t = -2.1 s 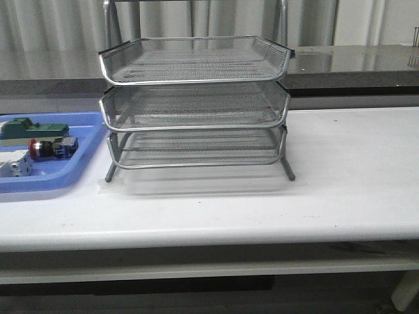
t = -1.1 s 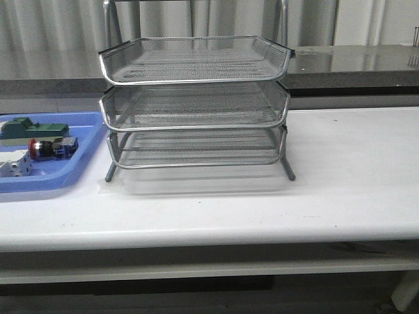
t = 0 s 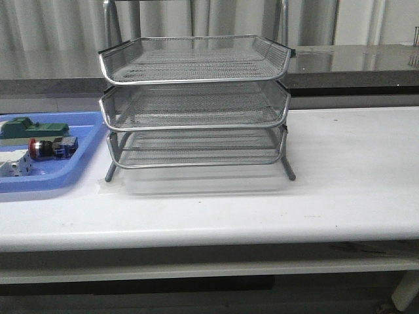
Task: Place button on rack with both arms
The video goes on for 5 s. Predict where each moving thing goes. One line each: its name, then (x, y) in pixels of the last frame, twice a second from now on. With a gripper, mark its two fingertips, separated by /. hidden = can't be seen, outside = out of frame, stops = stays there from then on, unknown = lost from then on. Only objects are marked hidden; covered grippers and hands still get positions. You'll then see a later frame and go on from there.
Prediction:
silver mesh tray: (194, 107) (194, 107) (194, 107) (194, 107) (194, 107) (194, 107) (194, 107) (194, 107) (194, 108) (194, 117) (195, 128)
robot's right gripper: outside outside (407, 50)/outside (312, 69)/(344, 107) (276, 108)/(298, 144) (263, 100)/(282, 133) (260, 110)/(276, 136) (261, 118)/(265, 125) (261, 121)/(265, 128) (271, 139)/(275, 147) (290, 163)/(295, 172)

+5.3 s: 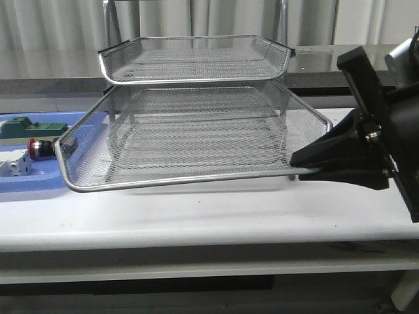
robot's right gripper: (295, 169)/(301, 178) (290, 155)/(312, 191) (329, 164)/(362, 194) outside outside stops

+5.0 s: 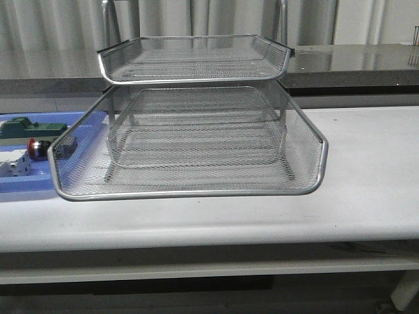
red push button switch: (53, 148) (53, 148) (53, 148) (53, 148) (53, 148) (53, 148) (52, 148) (51, 149) (51, 125) (42, 65) hidden
robot's left gripper: outside outside outside outside/(13, 69) (33, 97)/(47, 107) (46, 120)/(57, 131) (51, 136)/(62, 148) (54, 150)/(64, 161) (55, 132)/(62, 139) (47, 70)/(57, 75) outside

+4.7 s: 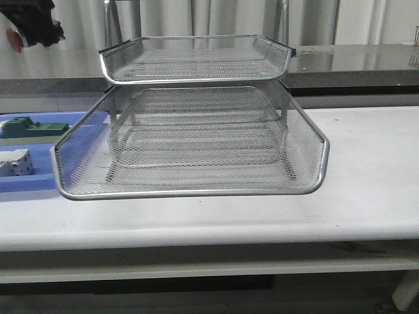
red push button switch: (35, 36) hidden (119, 0) (161, 56) (188, 109) (187, 123) (184, 137) stops
robot's left gripper: (34, 31)/(46, 36) outside outside (194, 75)/(205, 81) (199, 115)/(209, 123) (198, 116)/(212, 128) (200, 86)/(216, 97) outside outside outside outside

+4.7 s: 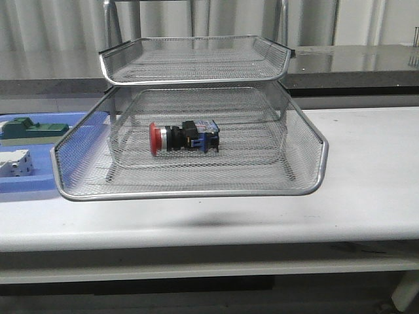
silver mesh tray: (191, 140) (191, 140) (191, 140) (191, 140) (191, 140) (191, 140) (191, 140) (191, 140) (194, 137) (195, 122) (195, 107)
red push button switch: (184, 137) (184, 137) (184, 137) (184, 137) (184, 137) (184, 137) (184, 137) (184, 137) (187, 135) (190, 117) (192, 100)
robot's right gripper: outside outside outside outside outside outside (383, 123)/(383, 123) (261, 225)/(261, 225) (235, 234)/(235, 234) (229, 182)/(229, 182) (236, 148)/(236, 148)

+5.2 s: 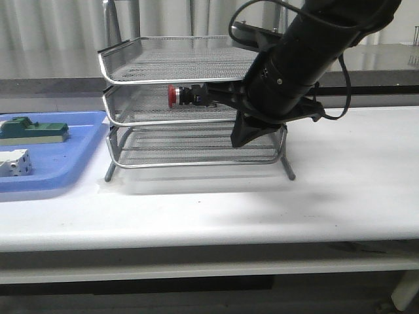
robot's right gripper: (235, 141)/(235, 141) (240, 132)/(240, 132) (336, 94)/(336, 94) outside outside outside outside outside outside stops

